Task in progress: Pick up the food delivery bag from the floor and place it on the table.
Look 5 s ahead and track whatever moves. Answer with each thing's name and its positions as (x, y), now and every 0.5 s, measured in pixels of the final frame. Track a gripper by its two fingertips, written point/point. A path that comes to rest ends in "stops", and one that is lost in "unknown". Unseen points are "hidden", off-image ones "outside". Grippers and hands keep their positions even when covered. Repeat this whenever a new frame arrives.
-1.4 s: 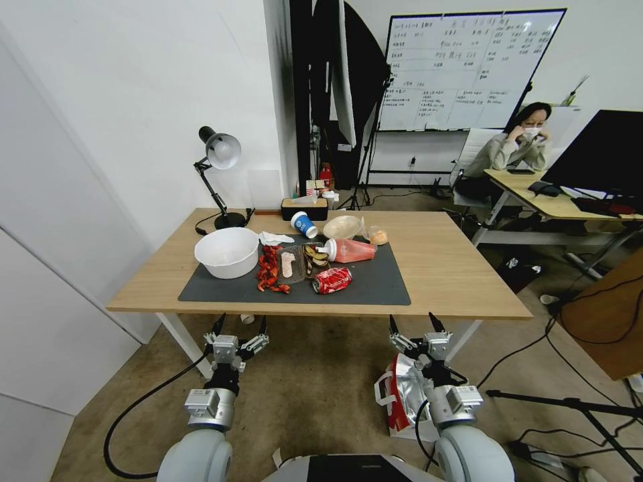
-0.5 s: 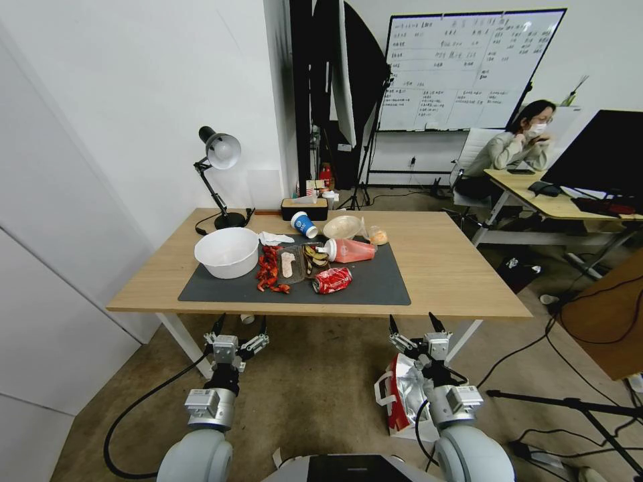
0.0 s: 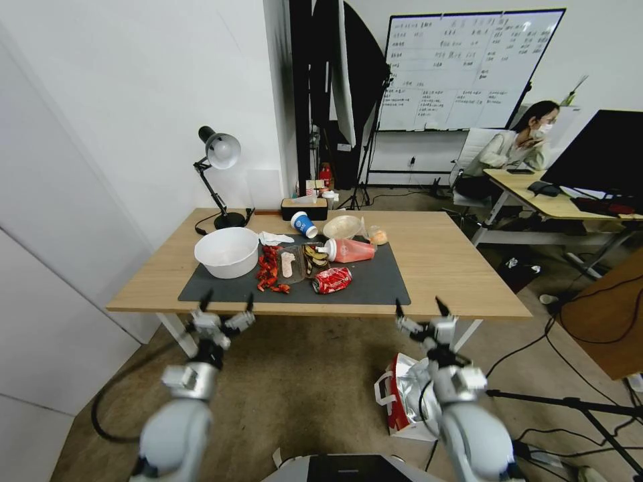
red and white delivery bag: (414, 398) (414, 398) (414, 398) (415, 397) (417, 395) (419, 394) (421, 392) (423, 390) (425, 388) stops
left gripper: (212, 289)/(252, 292) (216, 287)/(255, 292) (220, 285)/(258, 292) (222, 285)/(260, 293) (223, 287)/(261, 296) (224, 289)/(262, 298) stops
right gripper: (397, 297)/(436, 296) (399, 292)/(438, 290) (400, 286)/(439, 285) (402, 286)/(442, 284) (405, 288)/(445, 287) (407, 291)/(448, 290) stops

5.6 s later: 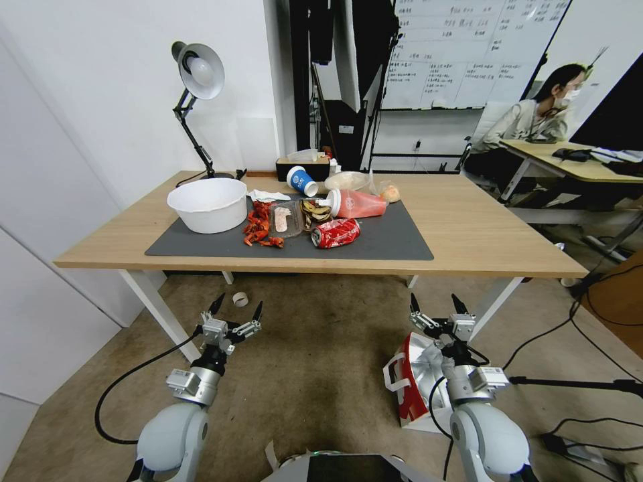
red and white delivery bag: (431, 383) (433, 381) (436, 379) (439, 377) (442, 375) (445, 373) (449, 371) (452, 369) stops
right gripper: (412, 292)/(452, 293) (414, 293)/(454, 293) (416, 293)/(457, 293) (417, 292)/(458, 293) (416, 293)/(456, 294) (416, 294)/(456, 295) (419, 295)/(458, 296) (423, 295)/(462, 296) (426, 294)/(466, 296) (432, 294)/(472, 296) (453, 297)/(494, 300)

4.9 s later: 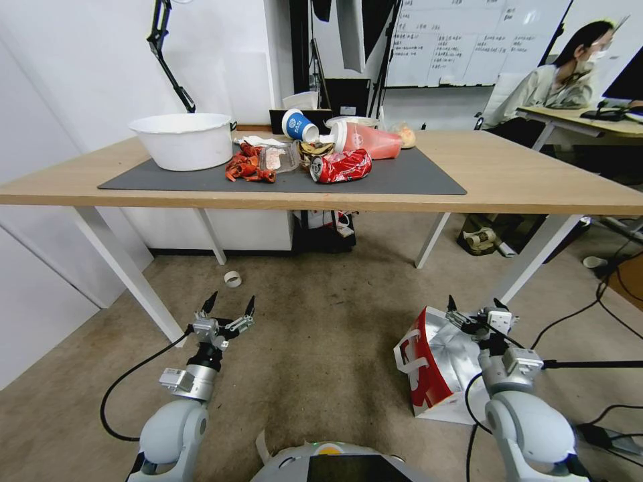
red and white delivery bag: (455, 368) (455, 368) (455, 368) (455, 368) (455, 368) (455, 368) (455, 368) (449, 372) (428, 358) (409, 343) (394, 349)
right gripper: (450, 294)/(493, 297) (464, 306)/(497, 309) (473, 317)/(499, 318) (474, 325)/(498, 324) (476, 332)/(495, 330) (477, 337)/(491, 335) (478, 343)/(486, 340) (472, 347)/(477, 344) (454, 323)/(458, 320) (422, 294)/(426, 291) (401, 289)/(405, 285)

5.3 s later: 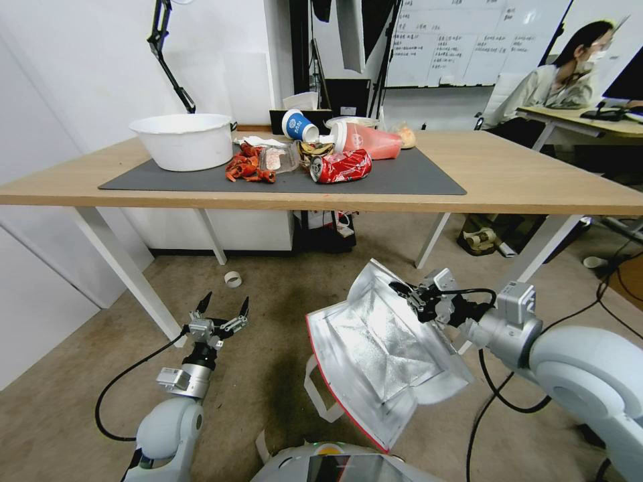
red and white delivery bag: (385, 352) (388, 361) (386, 364) (387, 368) (387, 371) (387, 373) (387, 373) (386, 372) (386, 373) (385, 379) (377, 392)
right gripper: (389, 285)/(393, 281) (379, 287)/(382, 284) (374, 289)/(377, 286) (371, 291)/(374, 288) (370, 293)/(373, 290) (368, 295)/(371, 292) (367, 295)/(370, 292) (367, 294)/(370, 291) (366, 295)/(369, 292) (364, 301)/(367, 298) (356, 315)/(359, 312)

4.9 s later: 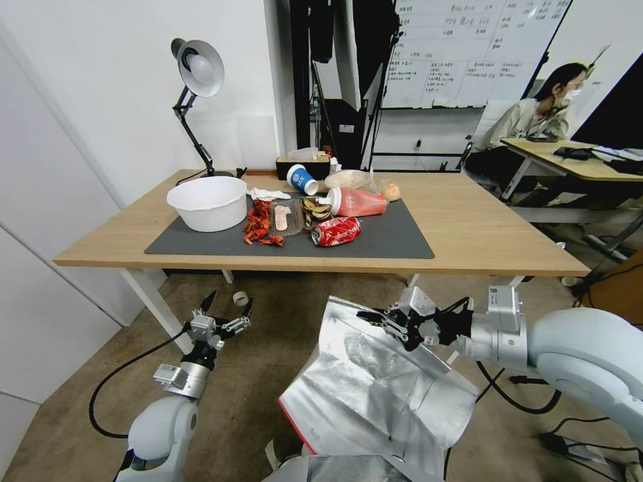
red and white delivery bag: (377, 392) (376, 395) (376, 391) (376, 391) (376, 392) (374, 392) (375, 393) (375, 393) (373, 392) (370, 385) (368, 377)
right gripper: (357, 314)/(360, 311) (354, 317)/(357, 313) (355, 313)/(358, 309) (355, 313)/(358, 310) (356, 314)/(359, 311) (355, 316)/(358, 313) (355, 316)/(358, 312) (355, 316)/(358, 313) (355, 316)/(358, 313) (354, 309)/(357, 305) (353, 301)/(356, 297)

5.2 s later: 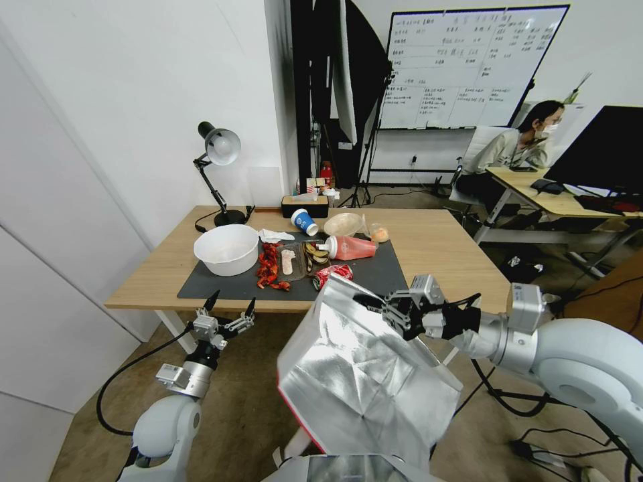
red and white delivery bag: (367, 375) (361, 329) (376, 279) (415, 245) (436, 236) stops
left gripper: (219, 289)/(255, 297) (220, 290)/(255, 297) (220, 291)/(255, 297) (222, 292)/(256, 298) (225, 293)/(259, 300) (228, 294)/(262, 301) (233, 293)/(266, 301) (237, 293)/(270, 301) (241, 292)/(273, 300) (237, 291)/(271, 300) (234, 290)/(268, 299)
right gripper: (353, 298)/(356, 294) (371, 246)/(374, 242) (404, 199)/(409, 196) (452, 185)/(457, 182) (476, 193)/(480, 190) (482, 200)/(486, 197) (484, 200)/(491, 198) (486, 201)/(496, 198) (489, 199)/(502, 197) (491, 186)/(511, 187) (489, 176)/(512, 181)

